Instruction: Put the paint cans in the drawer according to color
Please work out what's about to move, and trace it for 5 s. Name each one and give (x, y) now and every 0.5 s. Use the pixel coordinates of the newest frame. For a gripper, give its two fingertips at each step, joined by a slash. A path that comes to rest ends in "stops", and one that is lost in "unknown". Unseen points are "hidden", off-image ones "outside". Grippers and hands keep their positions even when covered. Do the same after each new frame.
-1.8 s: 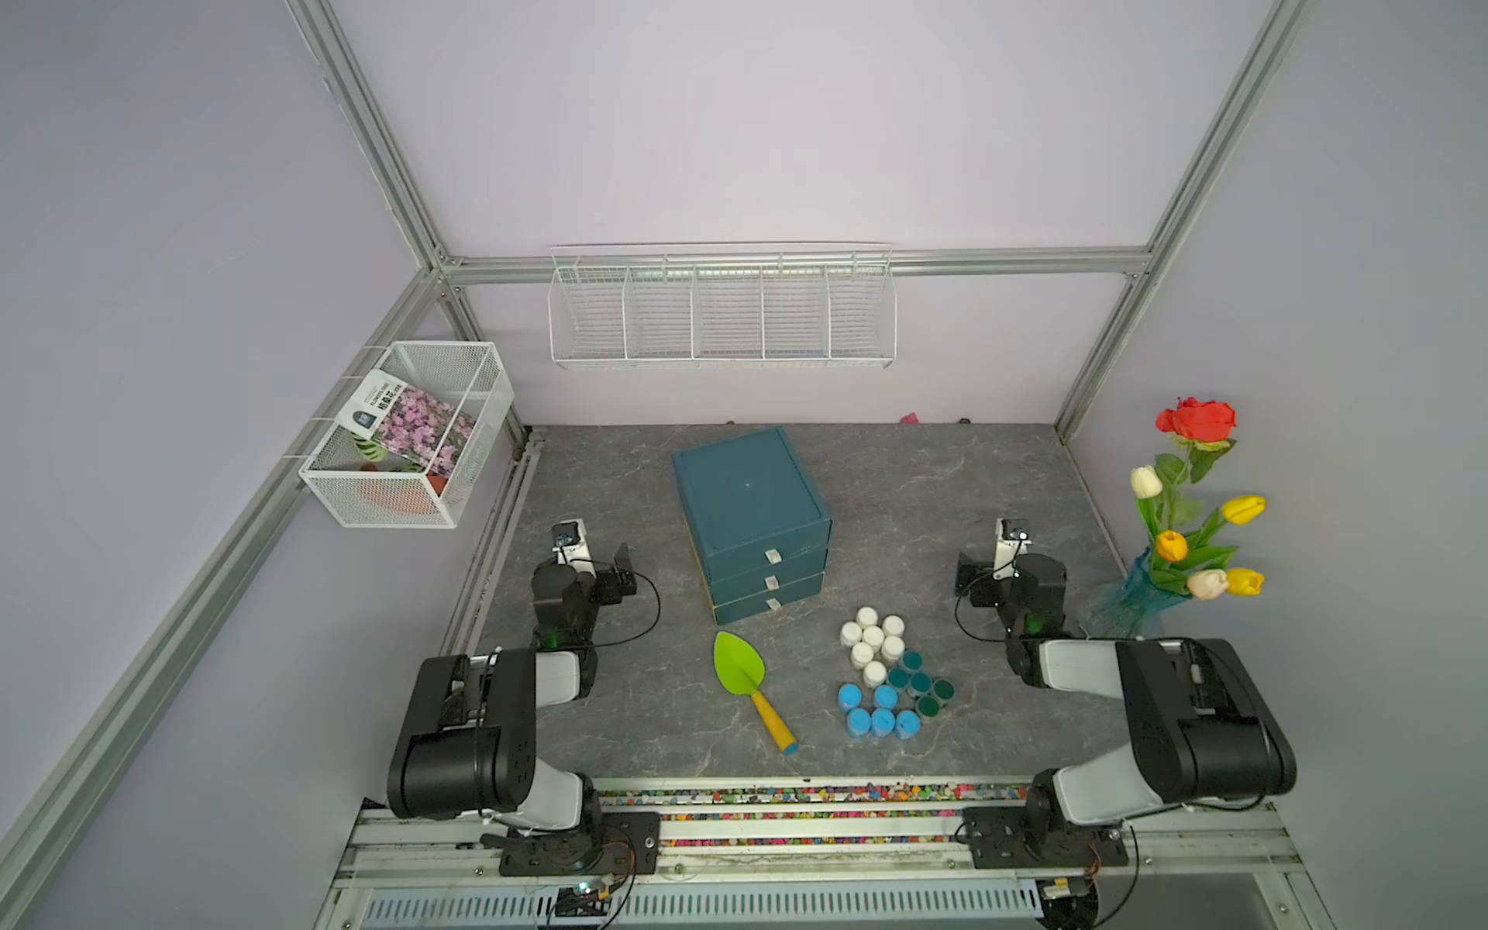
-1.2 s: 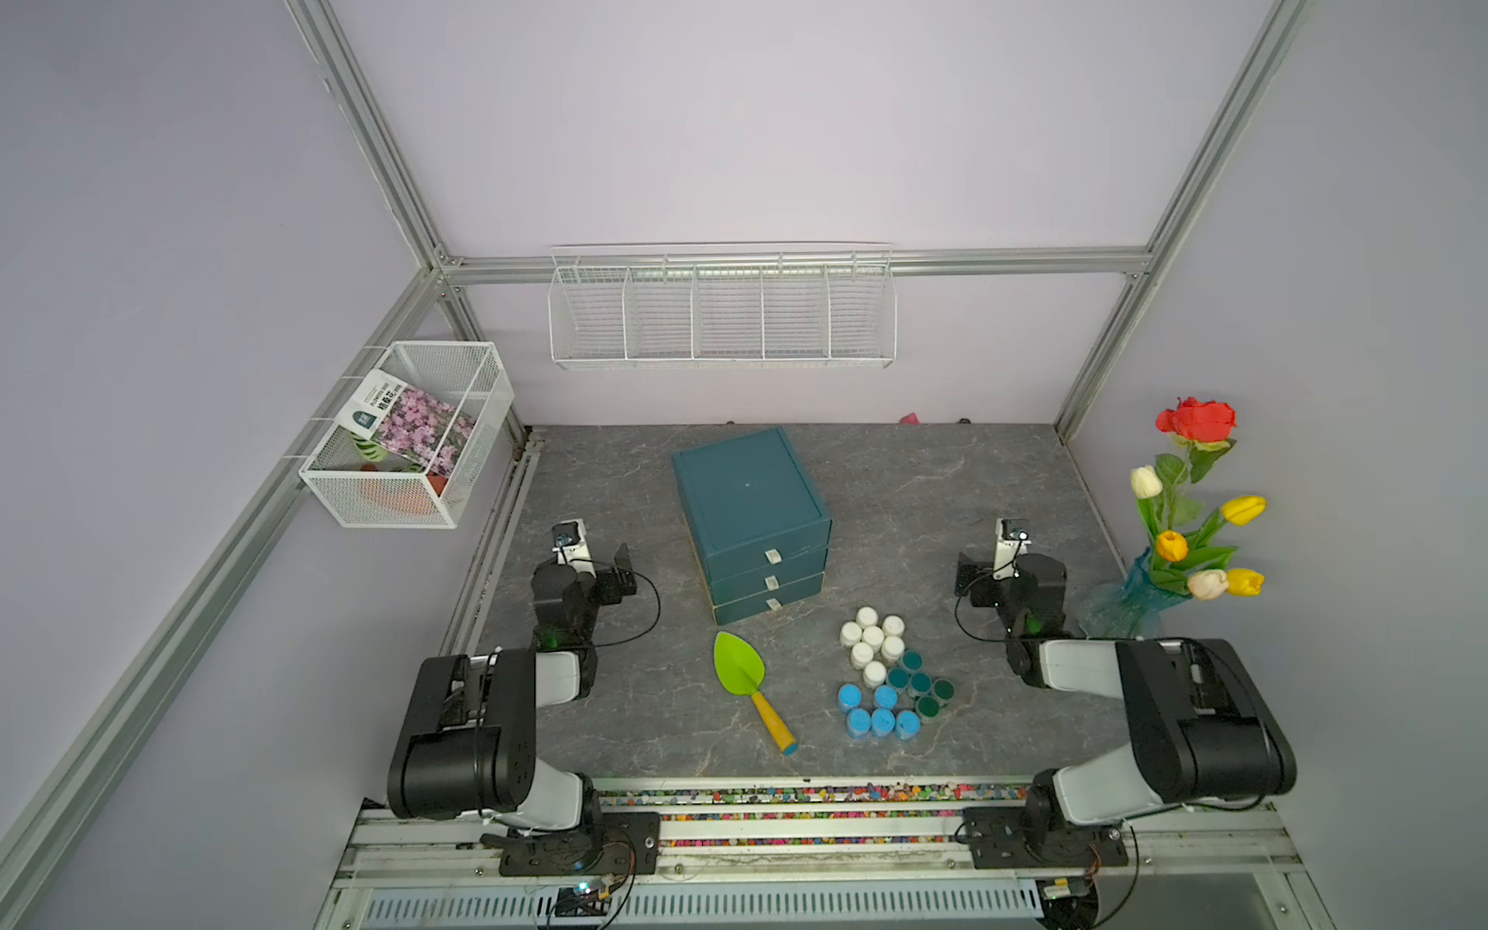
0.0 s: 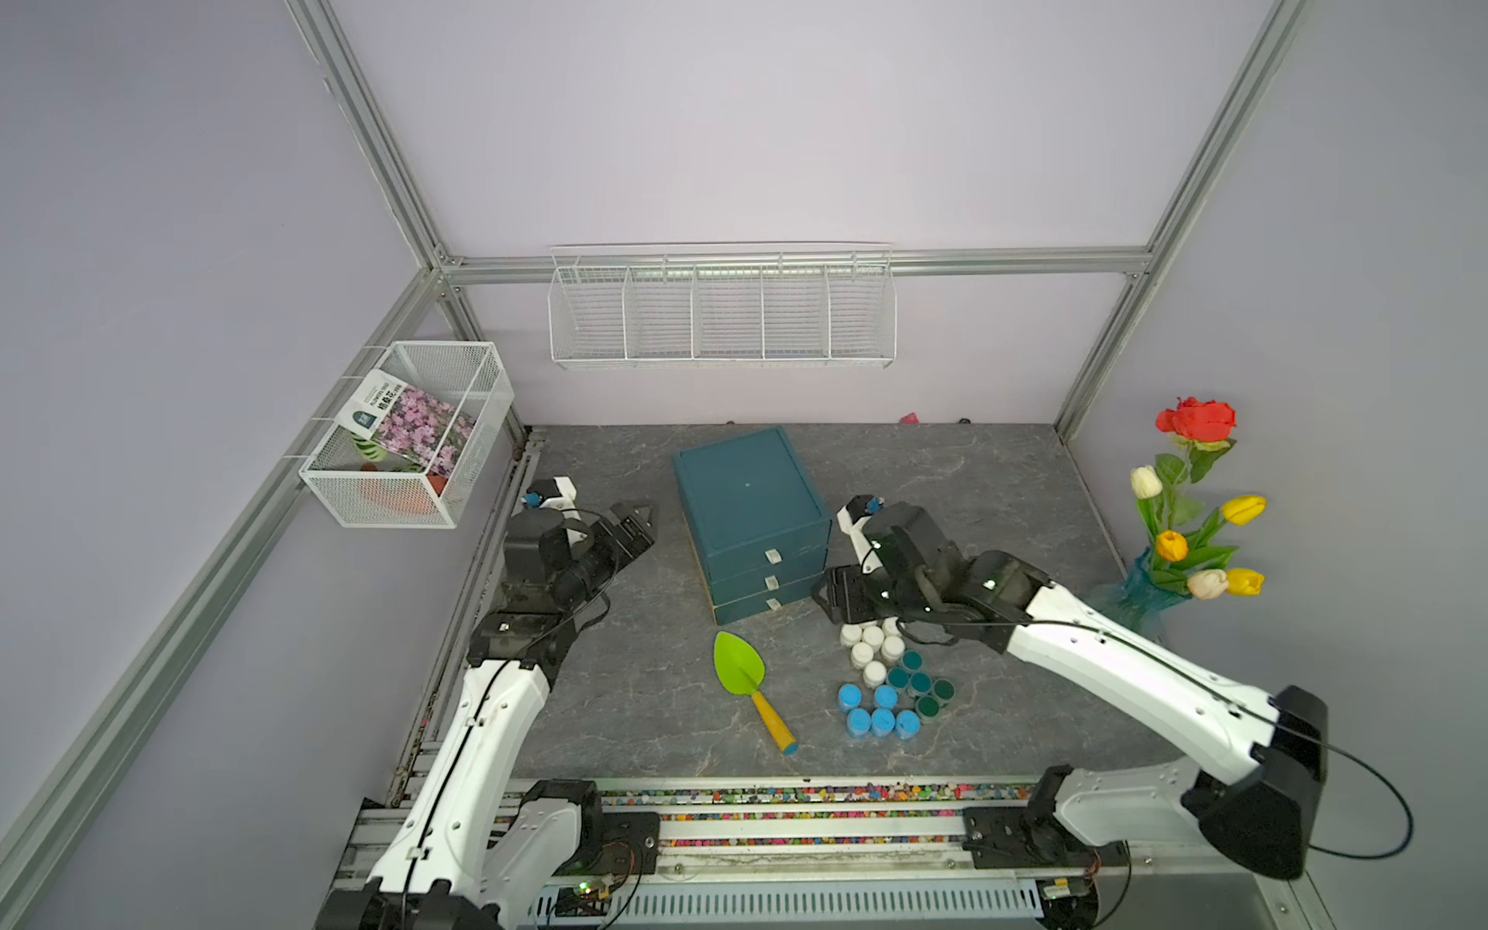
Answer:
teal drawer with white tab: (753, 507) (753, 507) (753, 505) (754, 503) (759, 512) (770, 544) (779, 568) (784, 580) stops
left gripper: (649, 509)/(656, 532) (686, 542)/(693, 565) (687, 543)/(694, 566) (688, 544)/(695, 567) (688, 544)/(695, 567) (688, 544)/(695, 567) (688, 546)/(695, 569) (687, 546)/(694, 570) stops
right gripper: (811, 598)/(816, 584) (777, 587)/(779, 573) (777, 568)/(779, 557) (778, 552)/(780, 543) (782, 561)/(784, 554) (787, 598)/(790, 591) (797, 623)/(799, 616) (804, 636)/(807, 629) (806, 640)/(809, 628) (805, 634)/(807, 619) (891, 589)/(895, 574)

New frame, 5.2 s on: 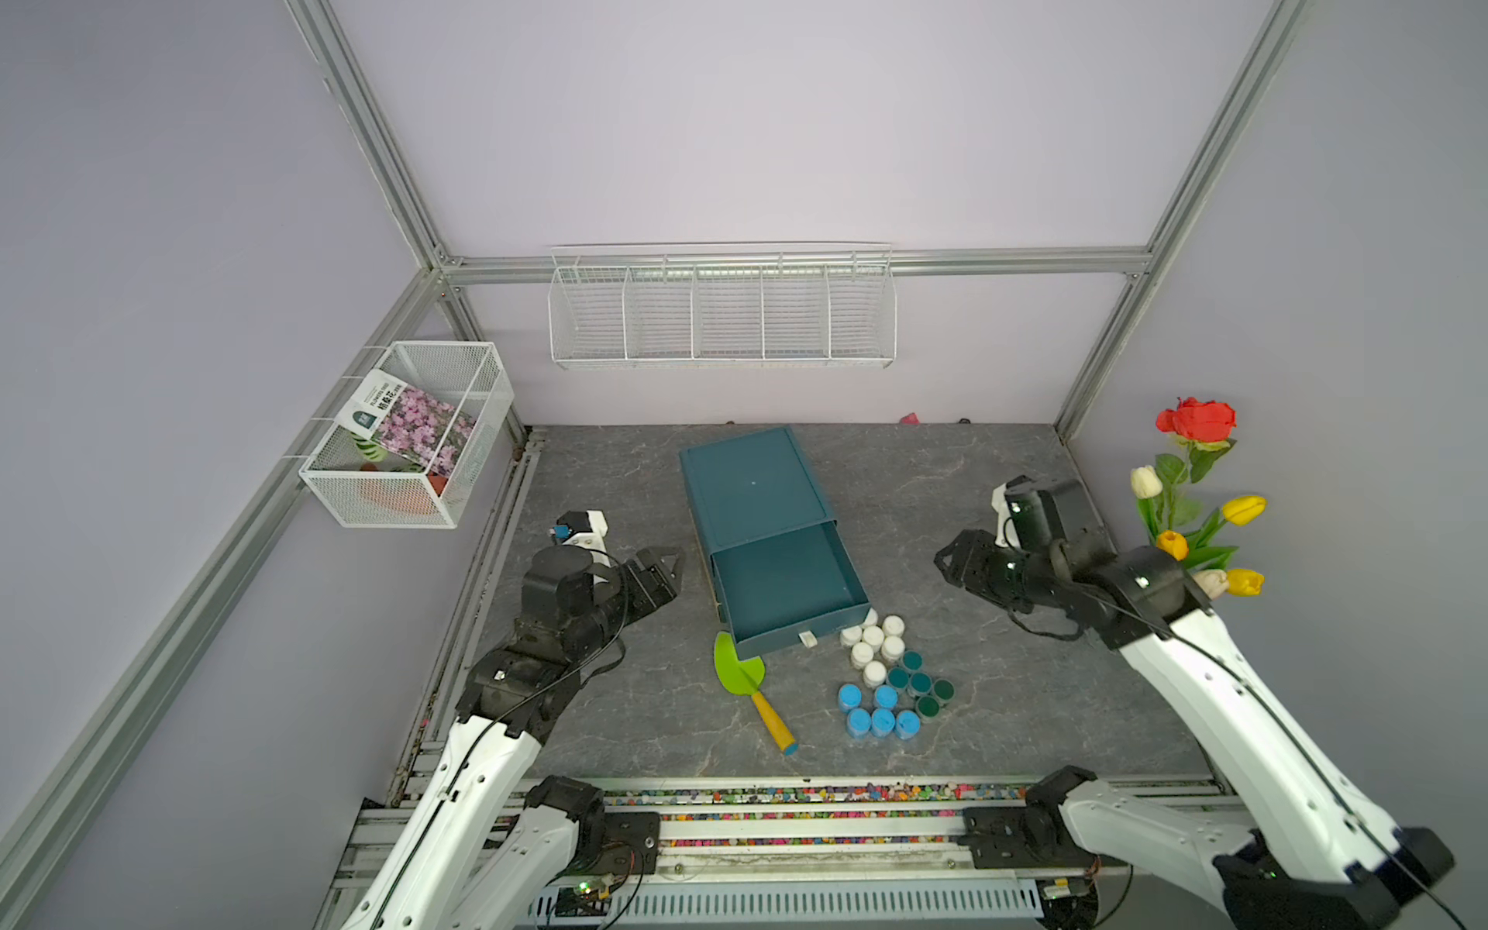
white paint can: (893, 628) (893, 628) (893, 628) (898, 627) (913, 626) hidden hidden hidden (756, 623) stops
left gripper: (679, 553)/(681, 577) (667, 572)/(670, 595) (667, 569)/(670, 594) (669, 568)/(671, 593) (674, 572)/(676, 593) (649, 589)/(680, 611) (637, 598)/(681, 622) stops
right gripper: (935, 567)/(939, 553) (909, 614)/(888, 595) (906, 624)/(885, 606) (909, 630)/(888, 614) (922, 628)/(901, 616) (867, 603)/(849, 594) (802, 603)/(785, 596) (765, 622)/(747, 615) (763, 630)/(736, 627) (893, 550)/(872, 543) (892, 598)/(868, 581)

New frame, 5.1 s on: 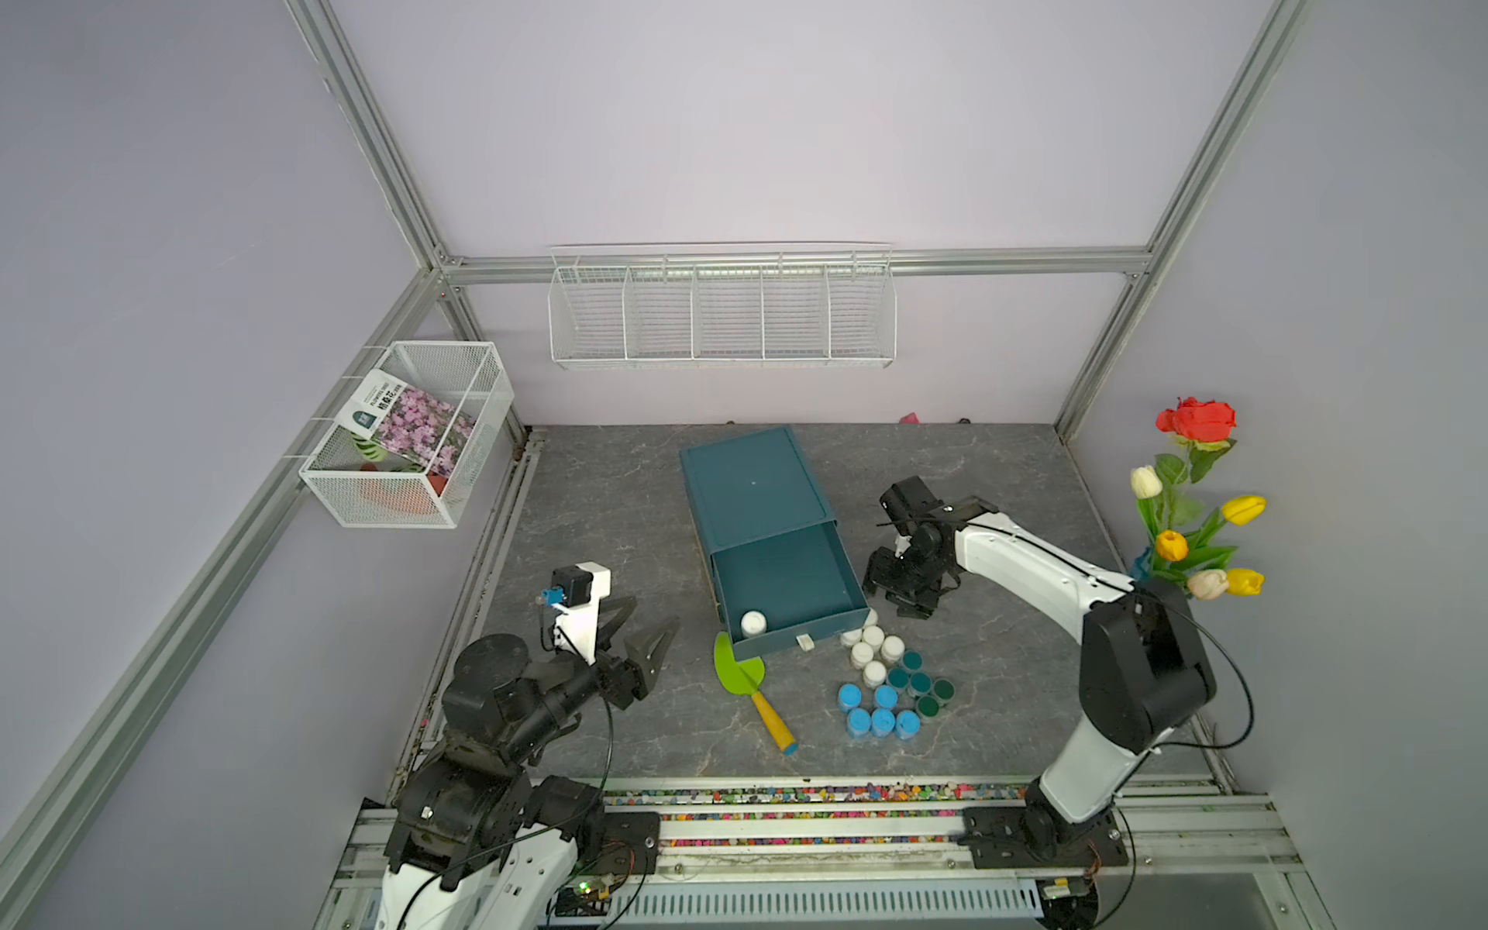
white paint can: (867, 618) (867, 618) (867, 618) (869, 621) hidden hidden hidden (774, 609) stops
right gripper: (890, 609)/(865, 591) (884, 621)/(863, 602) (882, 623)/(861, 606) (881, 623)/(862, 611) (899, 595)/(880, 585) (804, 591)/(786, 586) (792, 599)/(770, 595) (785, 609)/(761, 604) (889, 566)/(865, 559) (921, 600)/(899, 590) (910, 638)/(889, 627)

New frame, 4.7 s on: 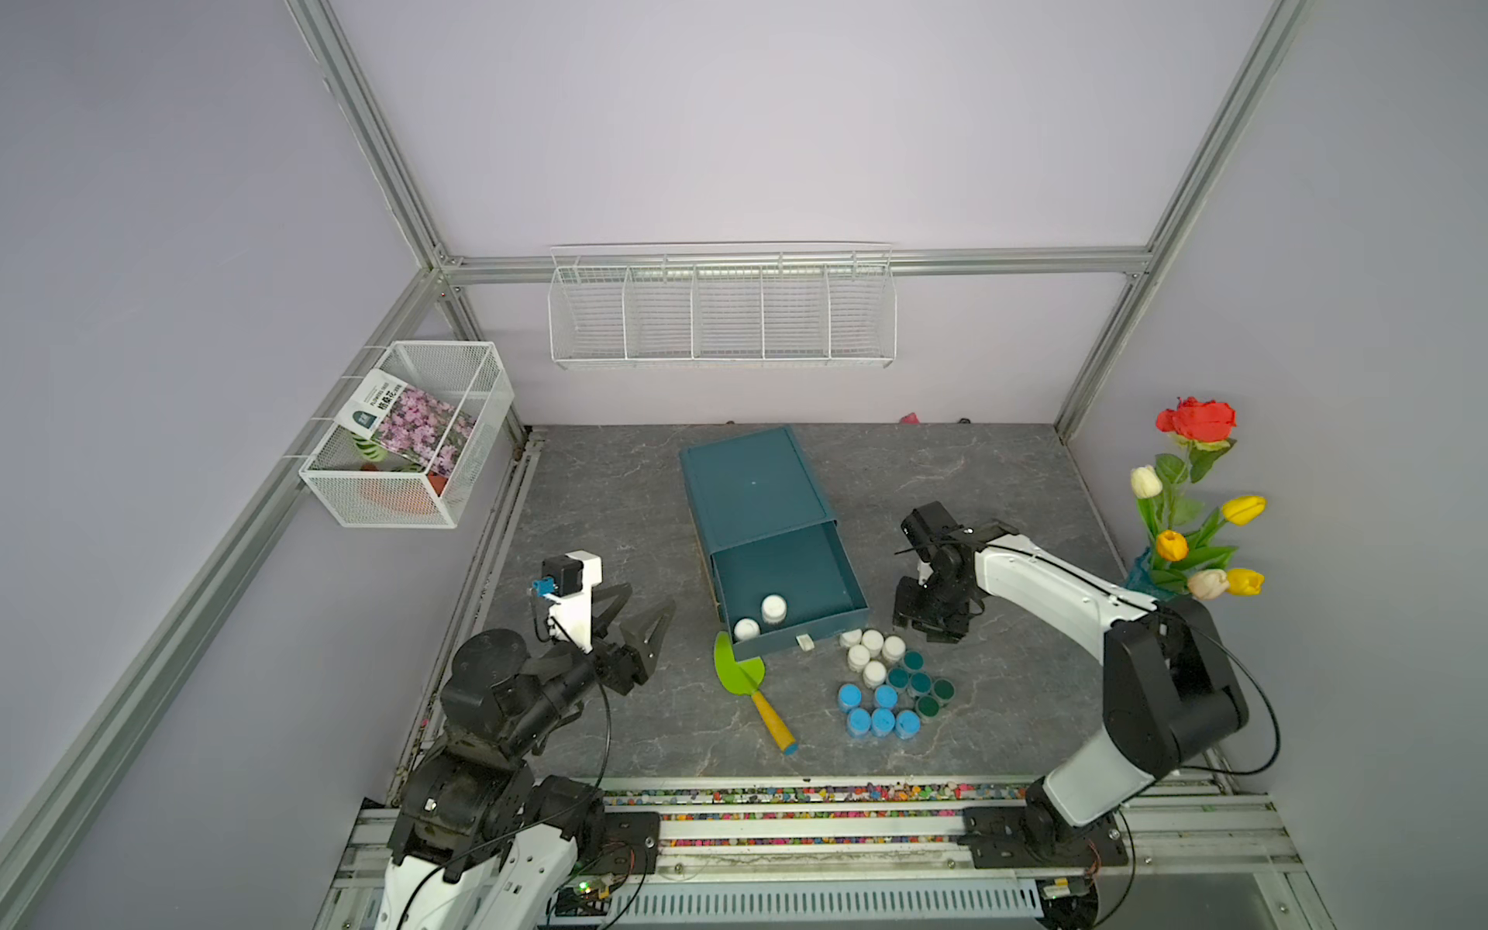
white paint can: (893, 649) (893, 649) (893, 649) (895, 647) (903, 641) hidden hidden hidden hidden hidden (797, 604)
right gripper: (916, 632)/(895, 621) (904, 642)/(884, 632) (902, 651)/(881, 642) (904, 650)/(885, 642) (912, 643)/(891, 636) (886, 628)/(866, 622) (851, 612)/(831, 606) (816, 595)/(797, 591) (804, 601)/(786, 596) (805, 604)/(785, 599) (818, 608)/(795, 602)

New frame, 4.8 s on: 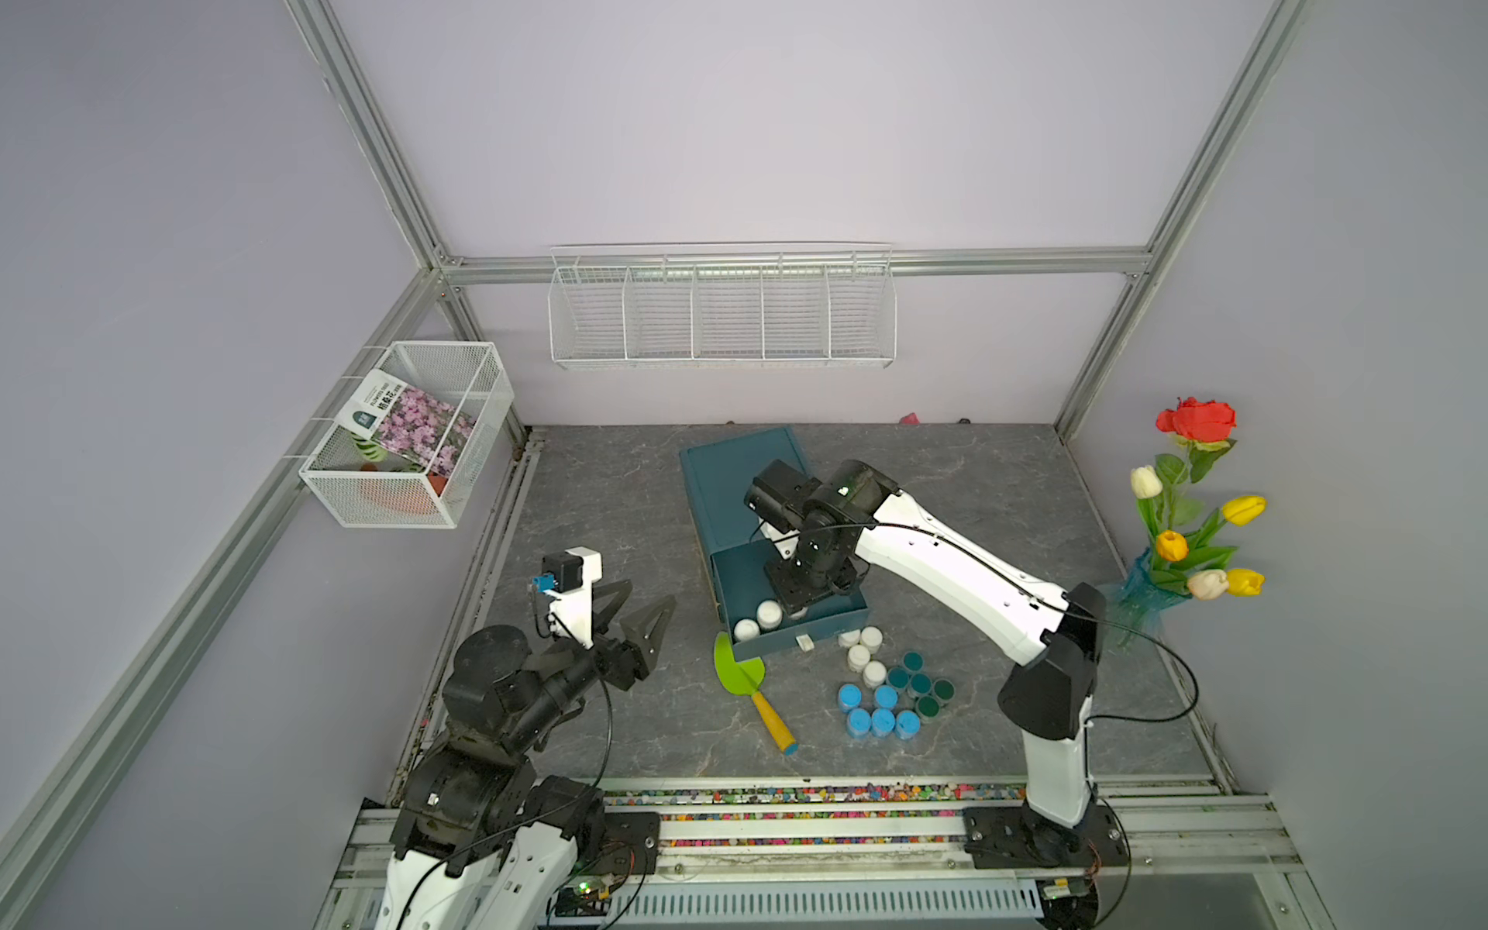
right gripper: (807, 607)/(784, 602) (835, 611)/(812, 602) (863, 615)/(841, 602) (890, 618)/(870, 602) (884, 634)/(866, 619) (891, 632)/(874, 619) (886, 616)/(868, 605) (847, 591)/(828, 585) (815, 580)/(796, 575) (805, 584)/(784, 579) (833, 572)/(811, 566)

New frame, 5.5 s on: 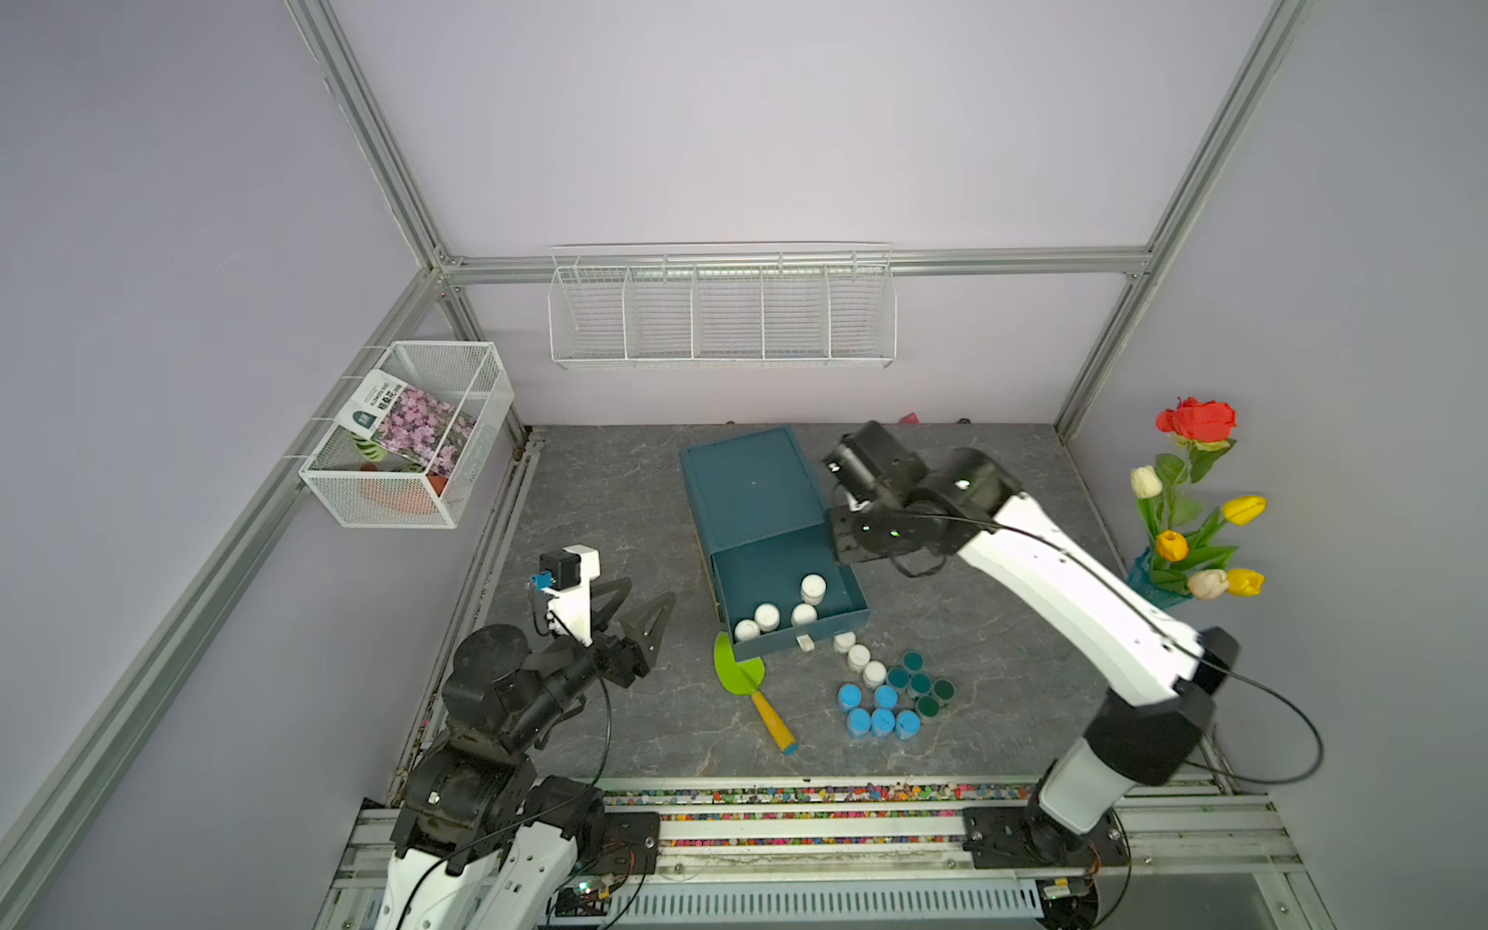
right gripper: (860, 560)/(837, 553) (883, 622)/(872, 609) (860, 642)/(850, 626) (849, 642)/(839, 628) (851, 642)/(842, 628) (867, 637)/(858, 625) (896, 577)/(885, 563) (805, 584)/(792, 573) (787, 594)/(773, 584) (795, 602)/(781, 591) (802, 607)/(781, 593)

